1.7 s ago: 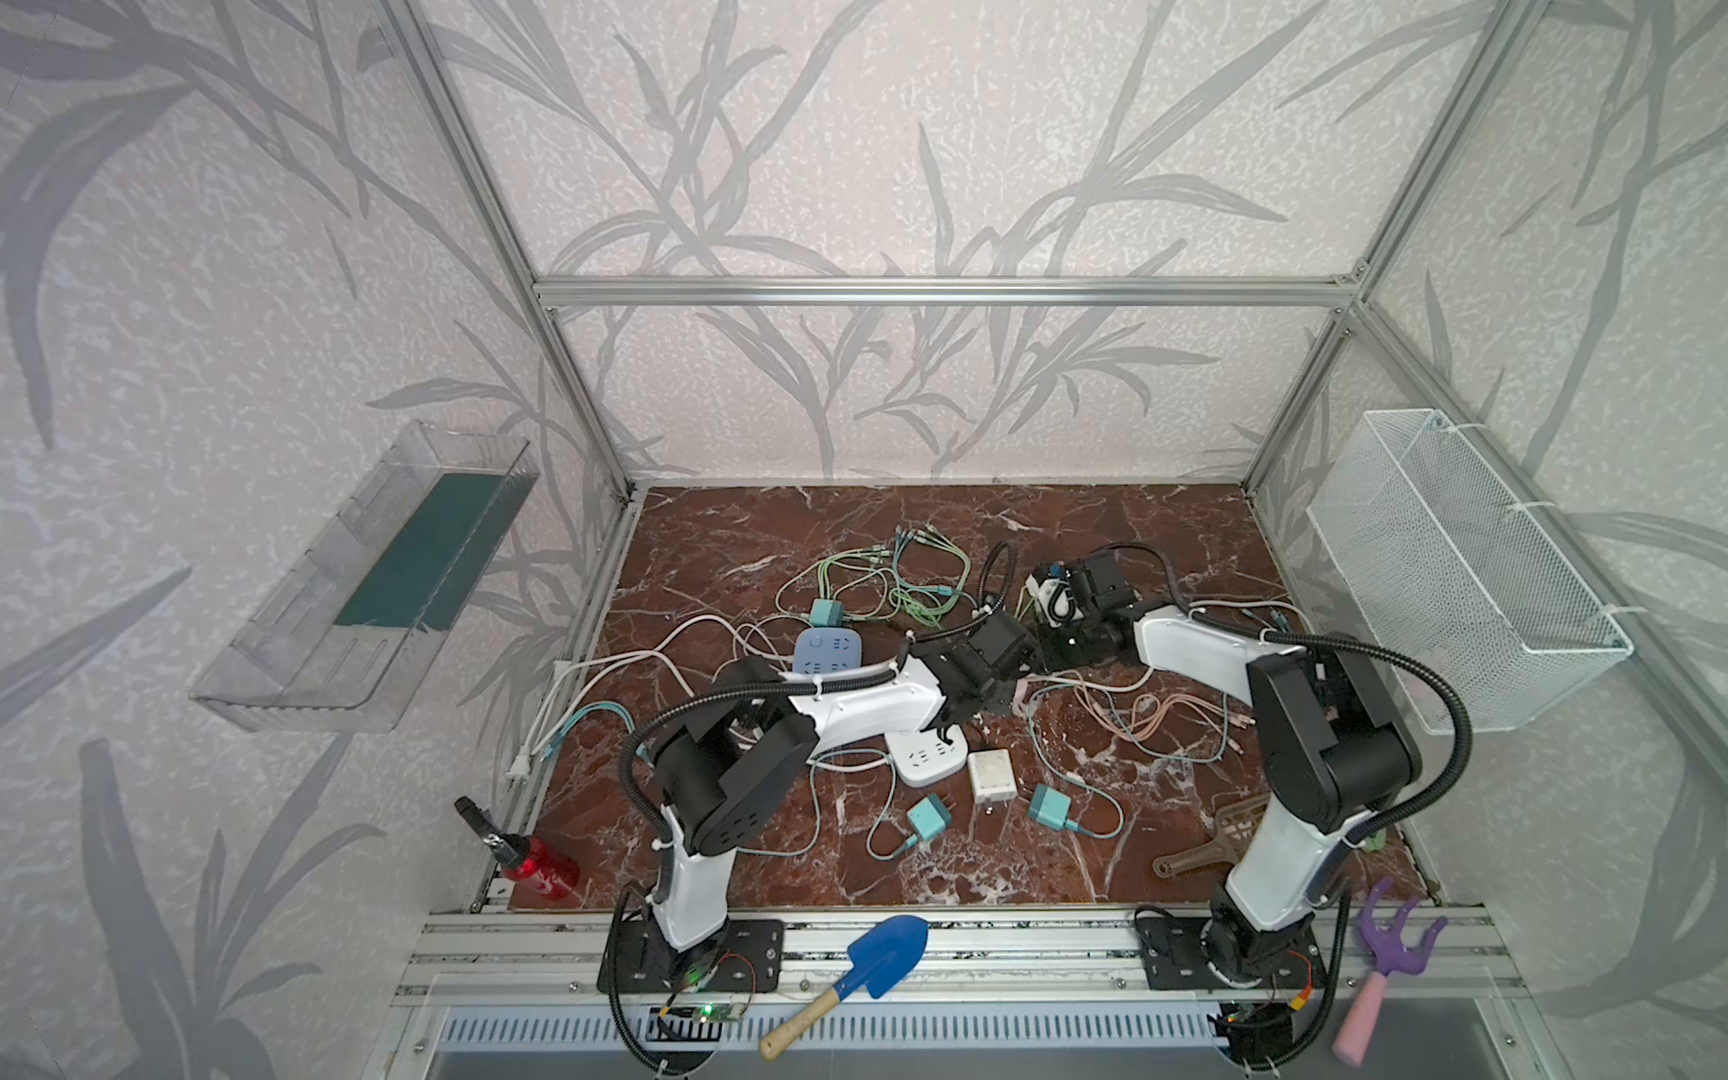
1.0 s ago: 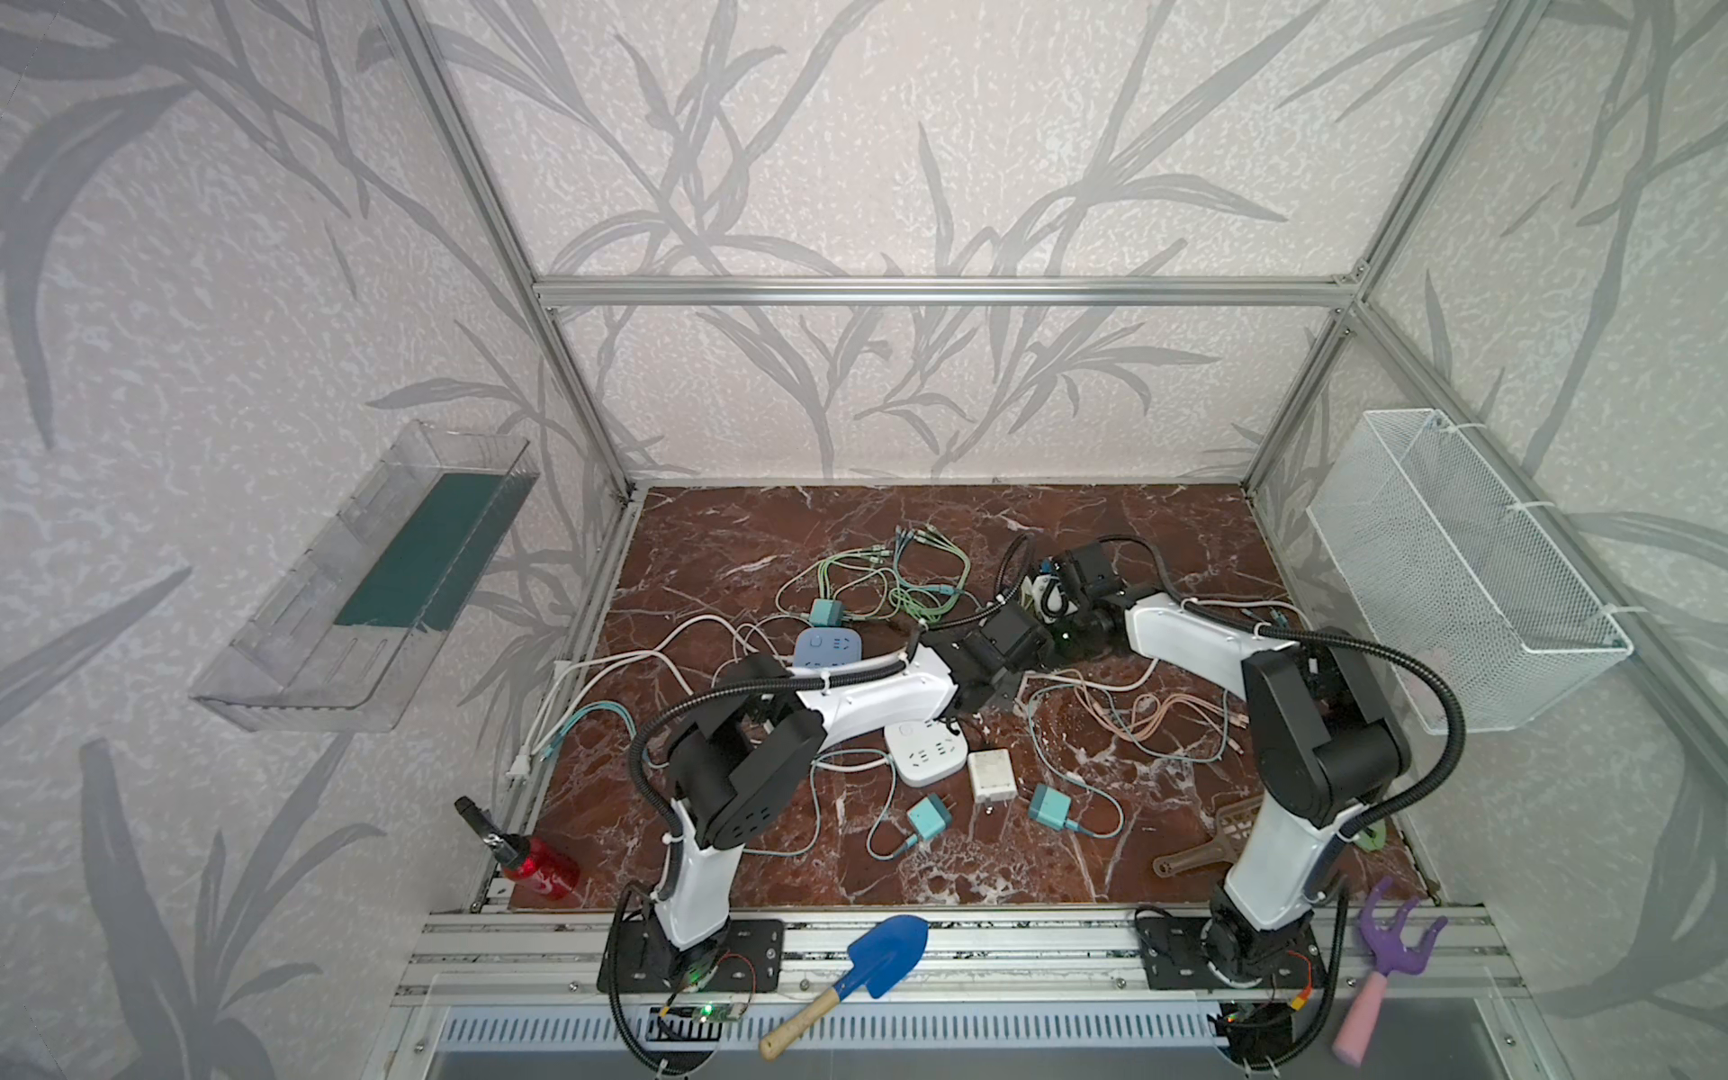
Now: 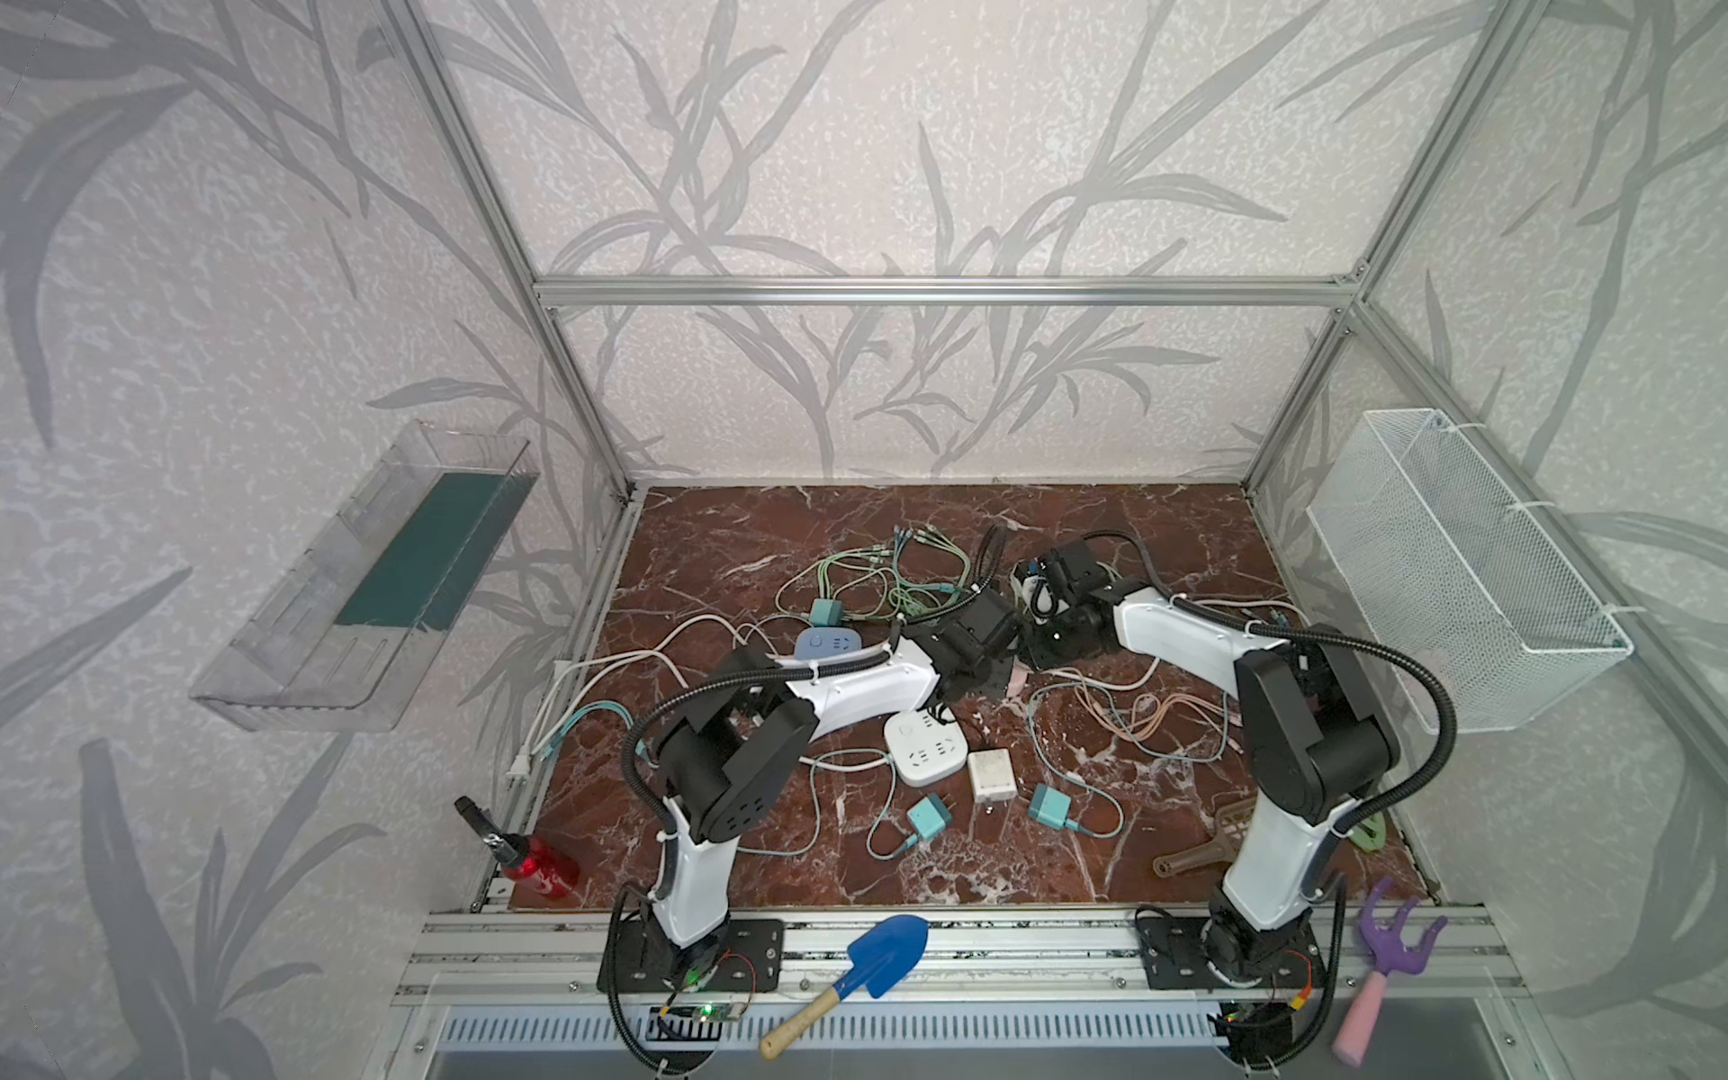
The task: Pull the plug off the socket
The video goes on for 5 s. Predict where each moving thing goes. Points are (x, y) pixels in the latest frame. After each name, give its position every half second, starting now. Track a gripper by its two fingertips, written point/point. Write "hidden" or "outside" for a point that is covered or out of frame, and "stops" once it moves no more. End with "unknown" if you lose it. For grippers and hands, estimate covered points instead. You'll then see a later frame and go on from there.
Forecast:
robot's left gripper: (981, 662)/(996, 666) (984, 659)/(1000, 663) (996, 649)/(1011, 655) (1001, 654)/(1016, 660) (1022, 667)/(1038, 674) (1054, 681)/(1067, 691) (1056, 700)/(1068, 712) (1055, 705)/(1072, 725) (1055, 703)/(1085, 741) (1057, 687)/(1093, 731) (1057, 680)/(1095, 725)
robot's right gripper: (1017, 659)/(1037, 652) (1017, 661)/(1036, 654) (1016, 661)/(1038, 653) (1022, 647)/(1054, 639) (1068, 628)/(1110, 624) (1121, 617)/(1166, 624) (1130, 613)/(1176, 622) stops

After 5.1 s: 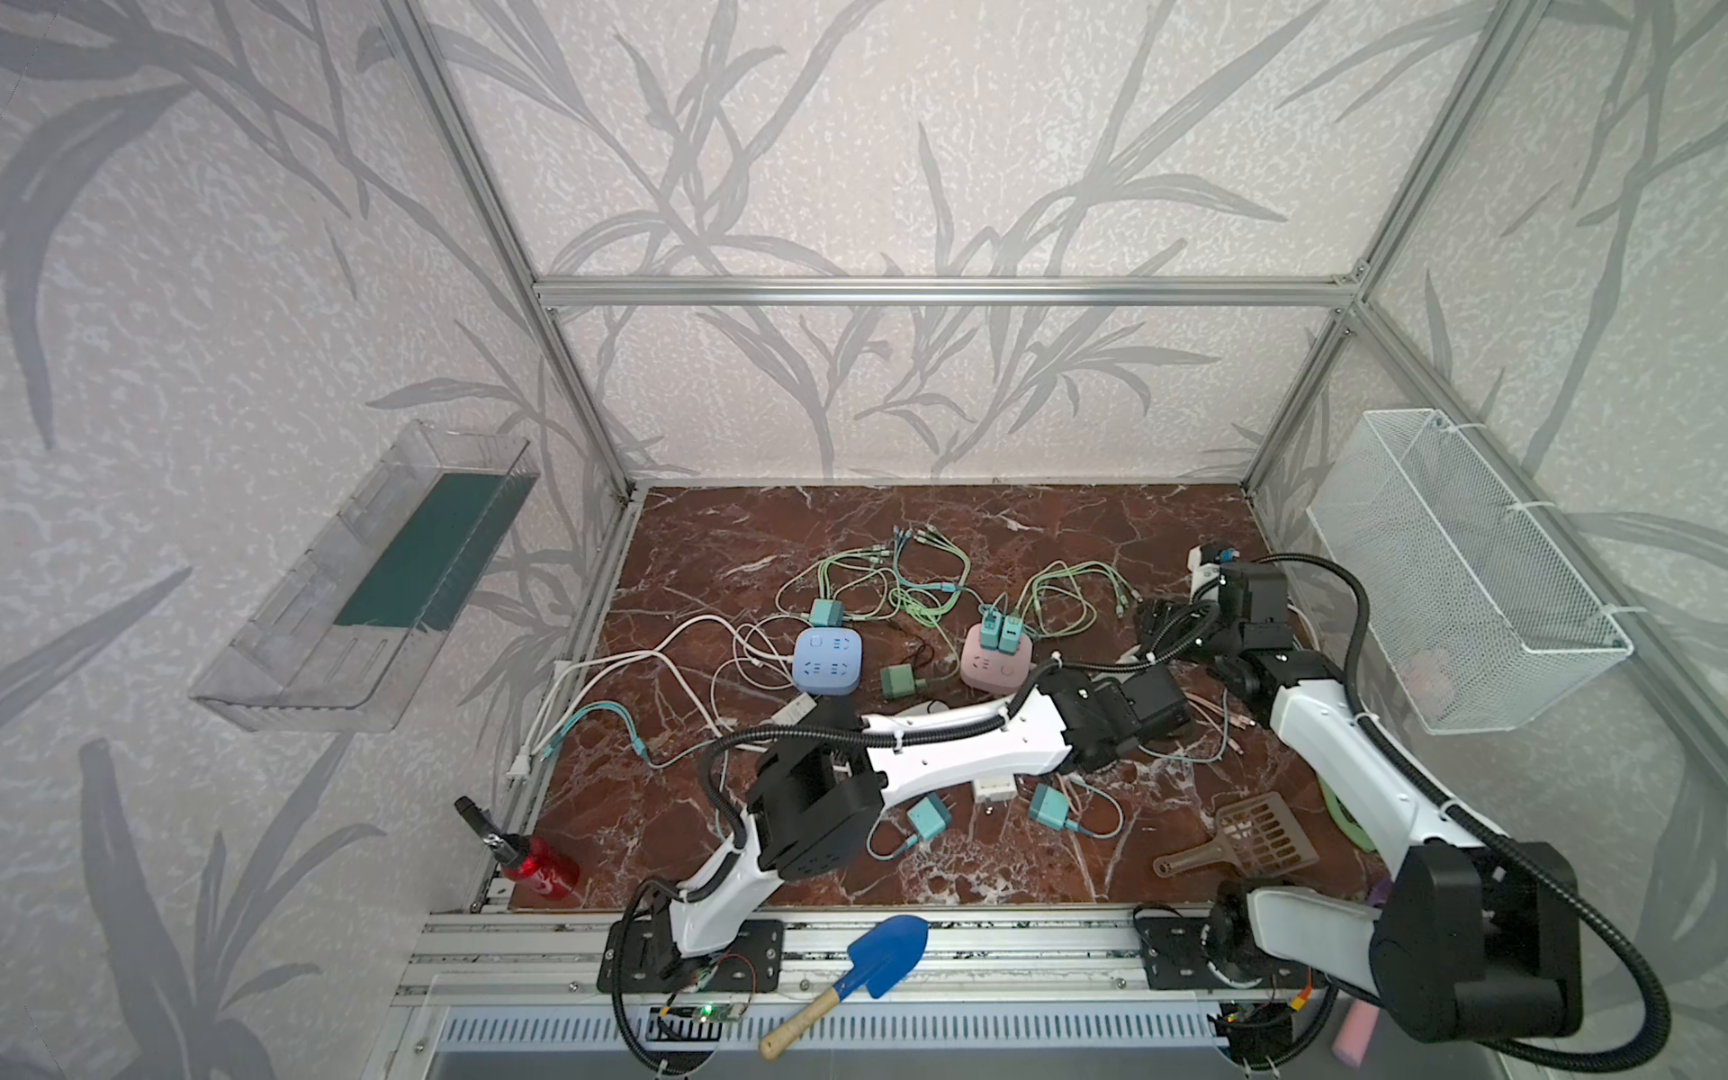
robot's left gripper: (1058, 677)/(1098, 722) (1025, 666)/(1072, 705) (957, 626)/(1012, 651) (930, 617)/(984, 630) (953, 619)/(999, 629) (971, 622)/(1004, 629) (976, 620)/(1000, 623) (978, 625)/(1000, 628) (987, 626)/(1001, 628) stops
robot's right gripper: (1136, 613)/(1185, 623) (1112, 612)/(1152, 618) (1055, 638)/(1084, 634) (1022, 650)/(1047, 643) (1022, 656)/(1046, 650) stops

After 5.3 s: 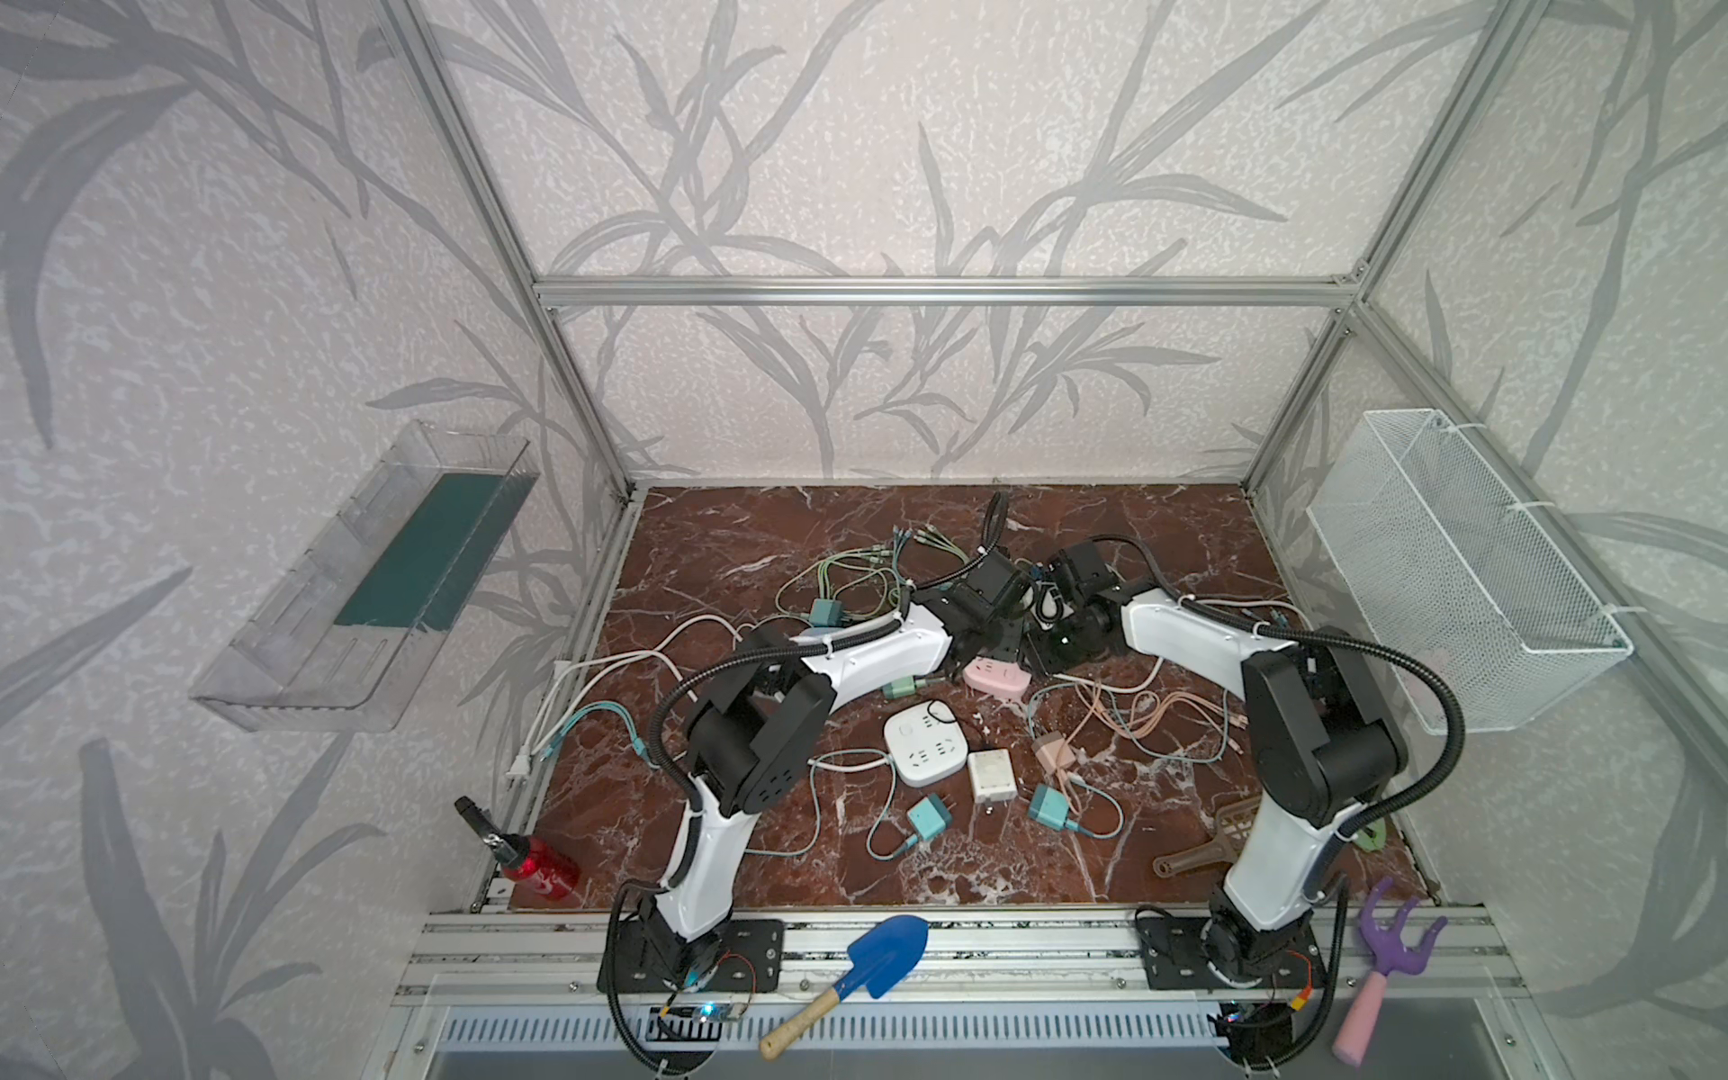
robot's left gripper: (992, 629)/(1006, 632) (992, 627)/(1006, 629) (991, 629)/(1005, 632) (991, 630)/(1005, 633) (997, 613)/(1012, 616) (1001, 605)/(1015, 608) (972, 599)/(986, 600) (952, 593)/(965, 593) (949, 592)/(962, 590) (955, 600)/(966, 598) (939, 613)/(966, 606)
robot's right gripper: (1022, 666)/(1047, 655) (1023, 664)/(1048, 653) (1022, 663)/(1047, 652) (1022, 665)/(1047, 655) (1023, 664)/(1048, 653) (1026, 661)/(1053, 651) (1025, 668)/(1056, 655) (1021, 660)/(1054, 645) (1020, 656)/(1052, 639) (1017, 656)/(1046, 632) (1010, 644)/(1034, 615)

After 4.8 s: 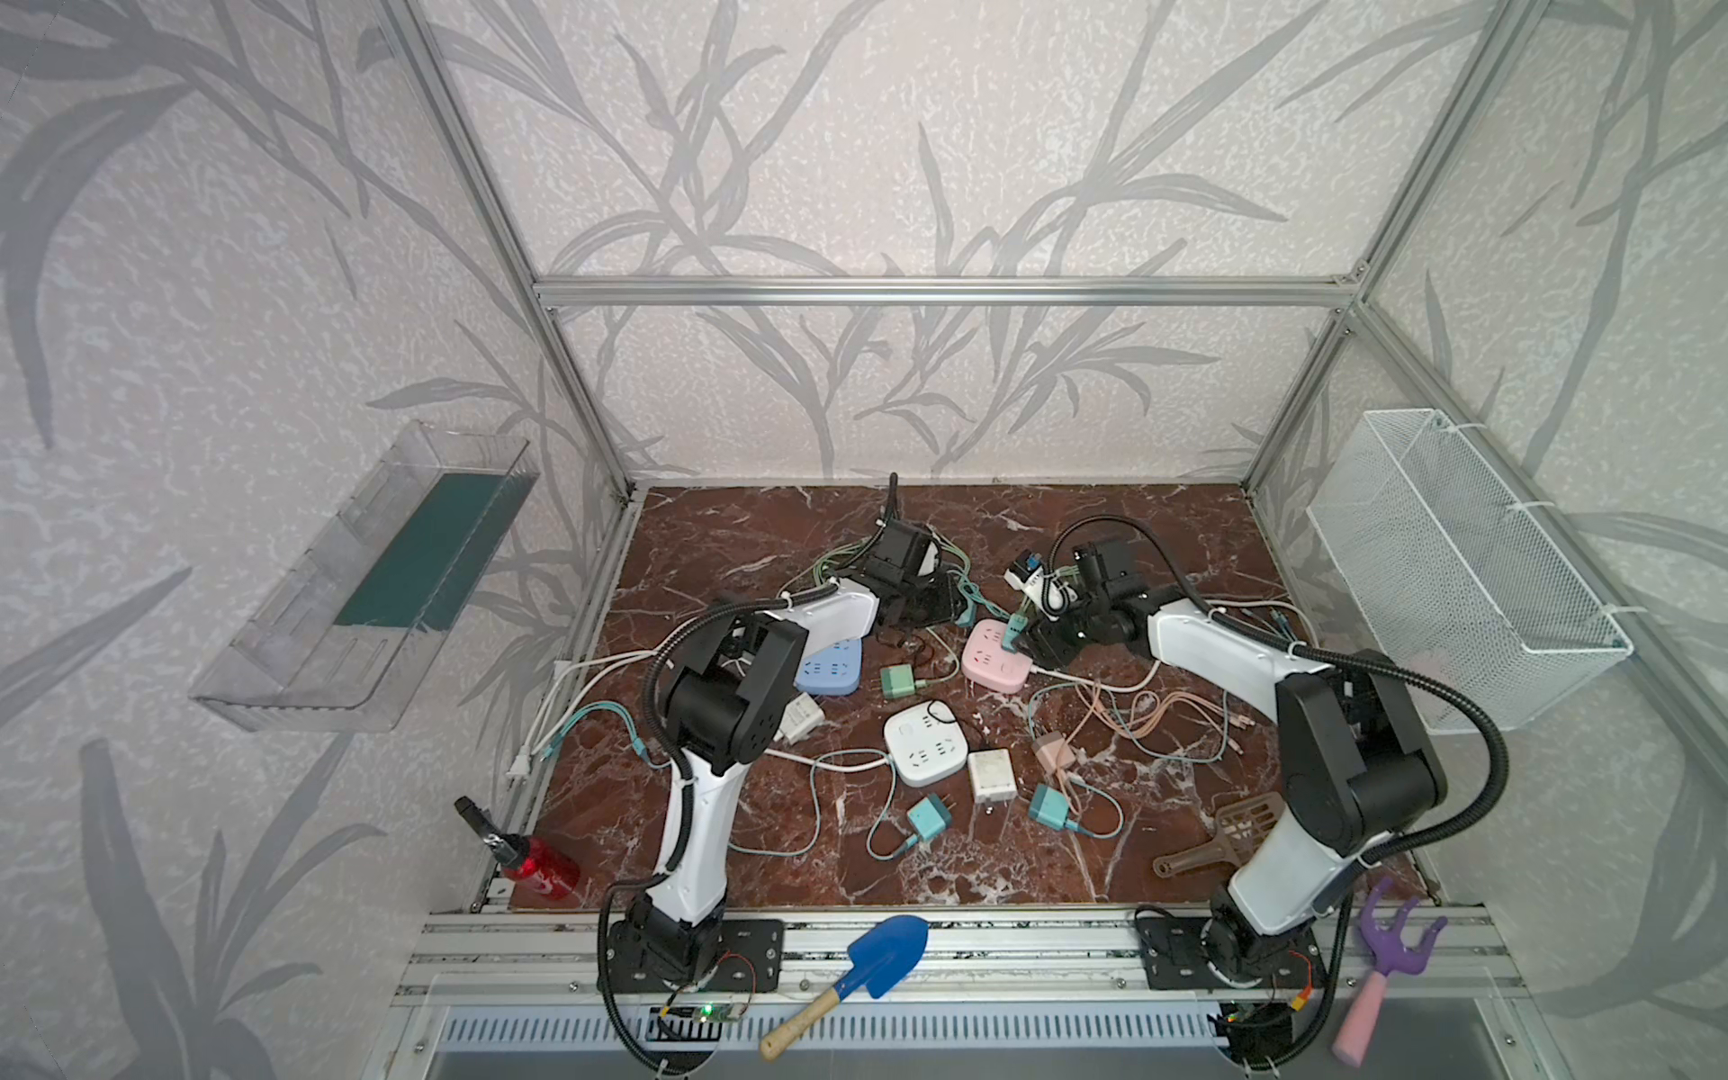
robot's left gripper: (949, 606)/(966, 603) (925, 612)/(959, 605) (899, 590)/(937, 588) (930, 597)/(962, 599) (961, 621)/(982, 623) (964, 646)/(982, 646) stops

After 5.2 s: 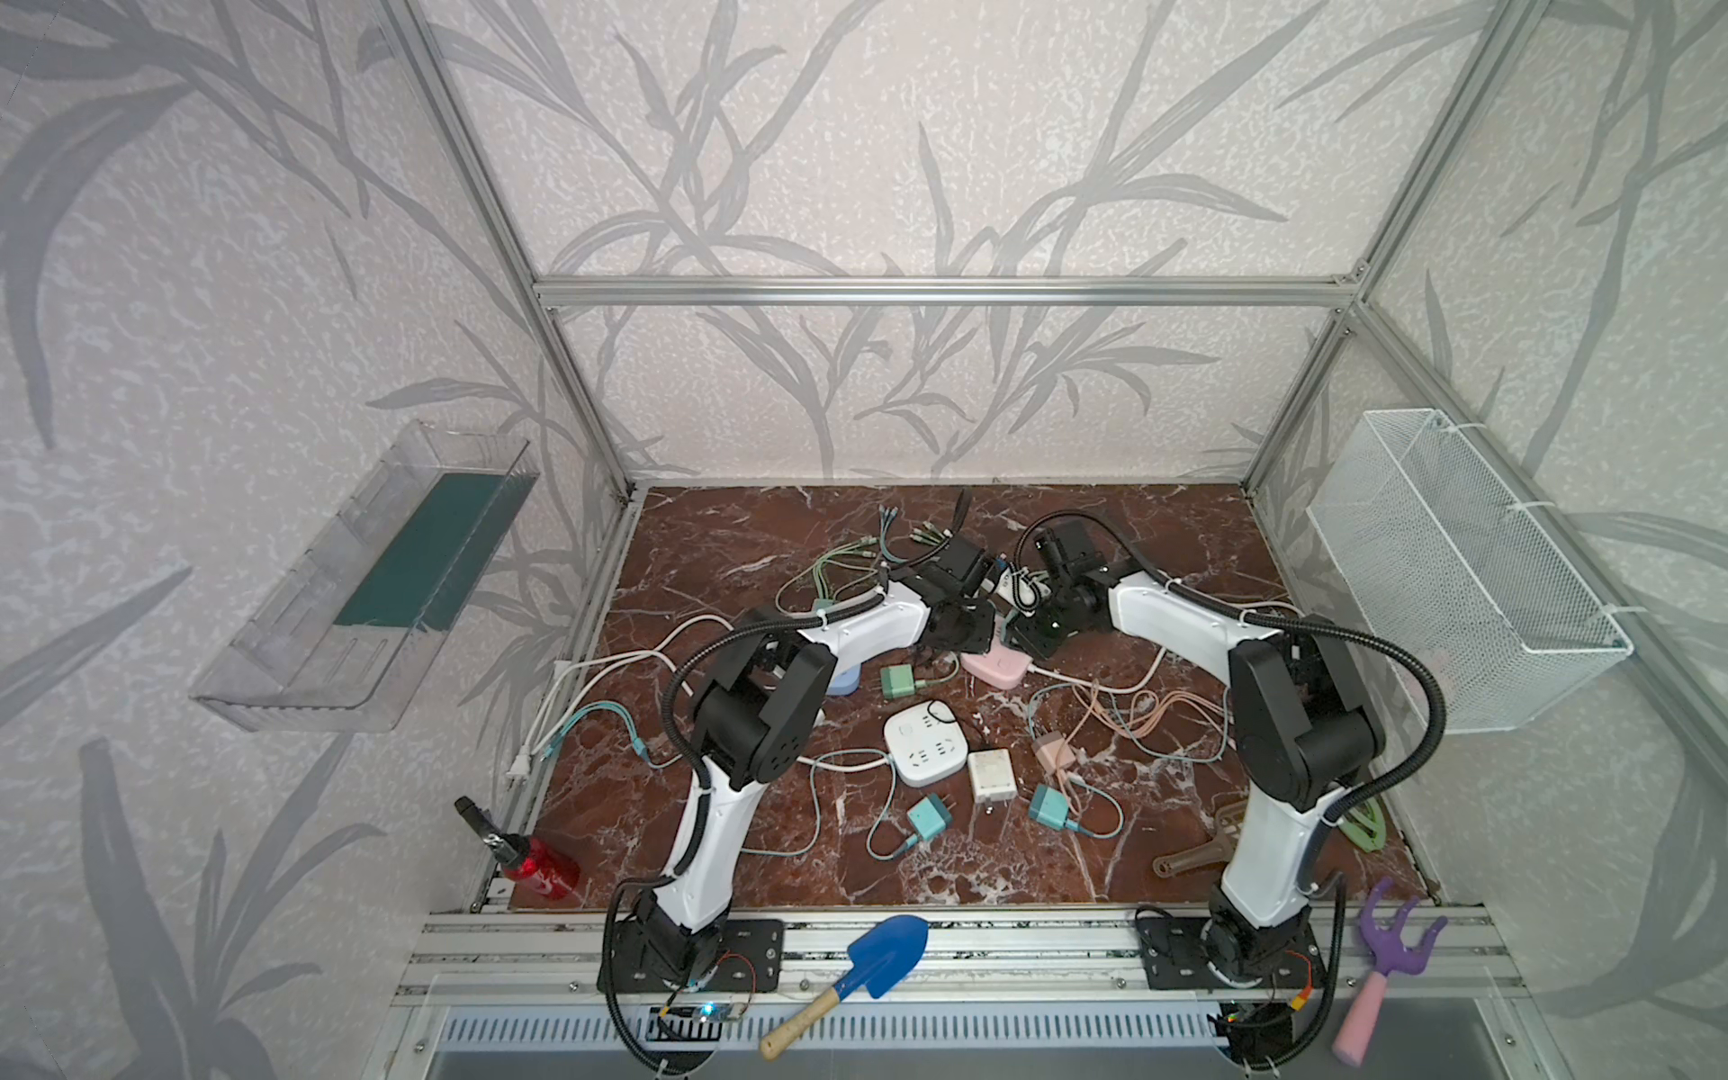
teal plug with green cable: (1015, 626) (1021, 621) hidden hidden hidden hidden hidden hidden hidden (1058, 626) (1058, 626)
robot's left gripper: (968, 638)/(985, 640) (969, 639)/(986, 641) (971, 639)/(988, 641) (979, 647)/(995, 648) (977, 654)/(995, 654) (969, 653)/(990, 653) (959, 661)/(983, 661) (955, 652)/(982, 651) (925, 641)/(973, 643) (880, 630)/(945, 636) (836, 630)/(905, 636)
robot's right gripper: (1007, 643)/(1022, 625) (1008, 639)/(1025, 623) (1012, 616)/(1029, 600) (1041, 613)/(1061, 601) (1054, 622)/(1076, 612) (1060, 635)/(1082, 624) (1061, 641)/(1086, 630) (1054, 635)/(1087, 621) (1064, 629)/(1101, 614) (1081, 626)/(1133, 607) (1108, 636)/(1172, 622)

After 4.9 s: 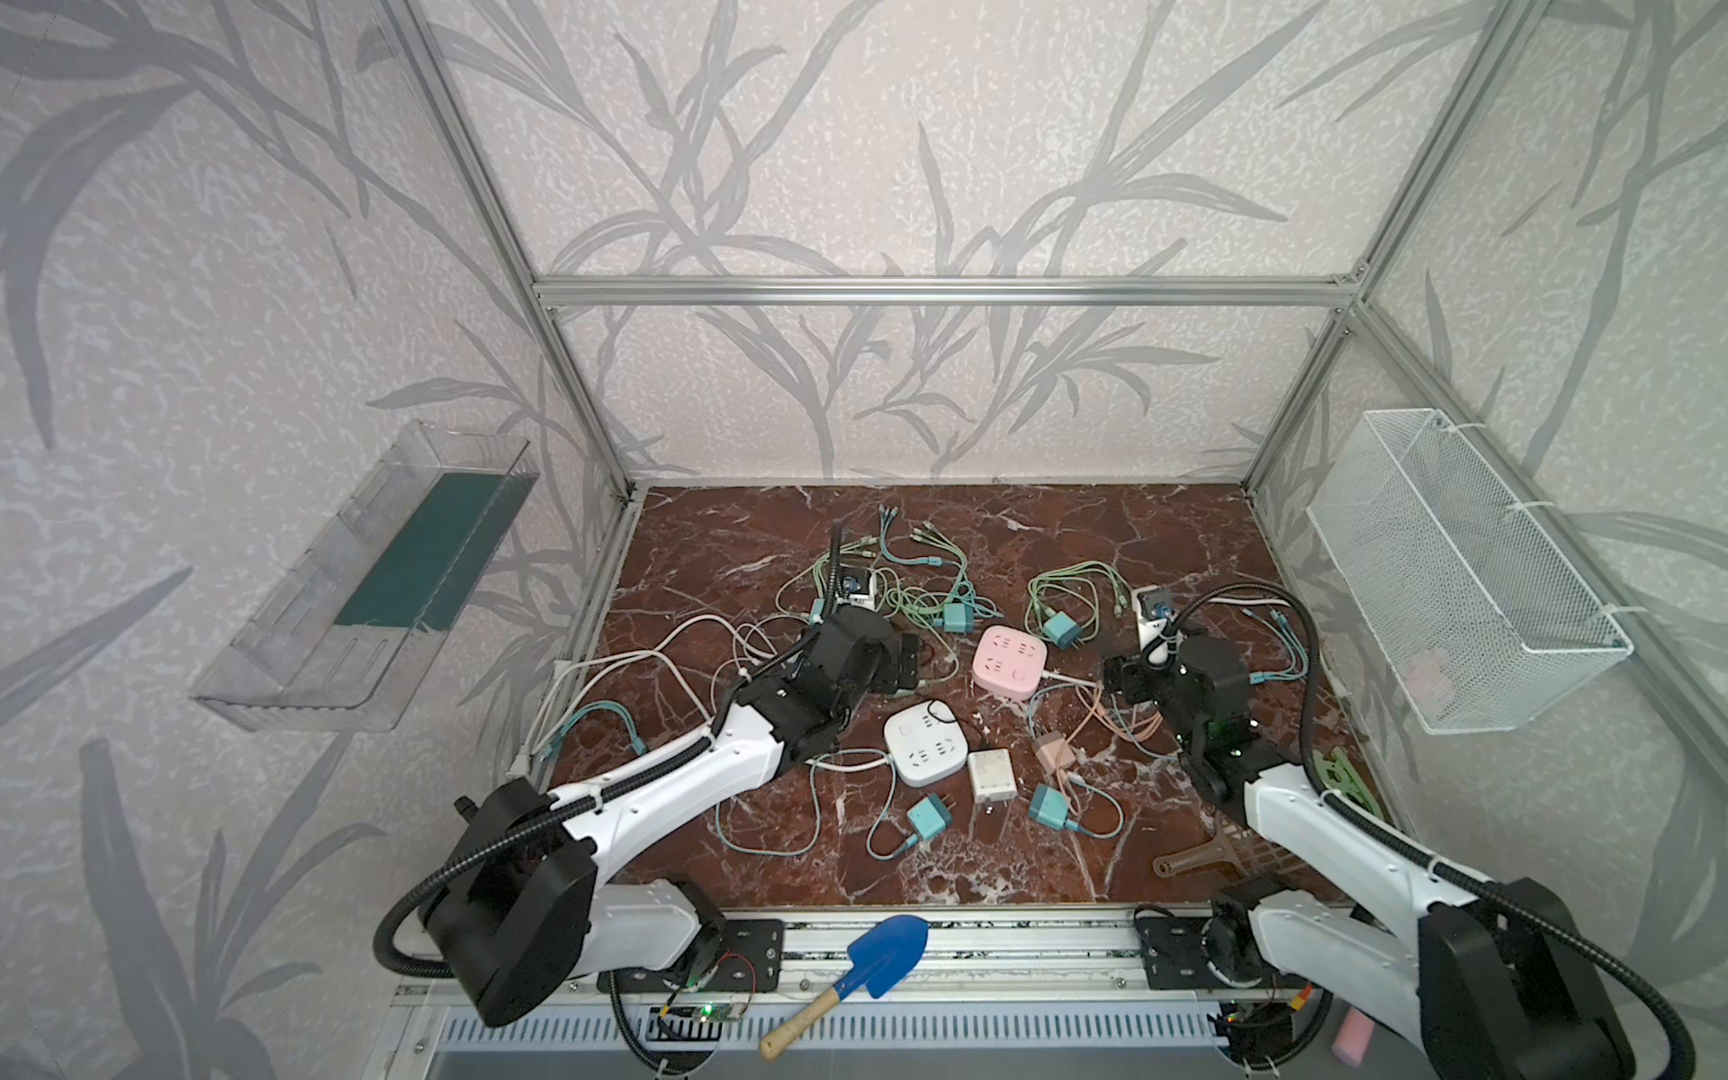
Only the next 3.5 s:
robot's left gripper: (843, 631)/(912, 637) (808, 633)/(878, 637) (711, 640)/(787, 636) (671, 652)/(741, 640) (675, 640)/(736, 631) (674, 631)/(740, 620) stops

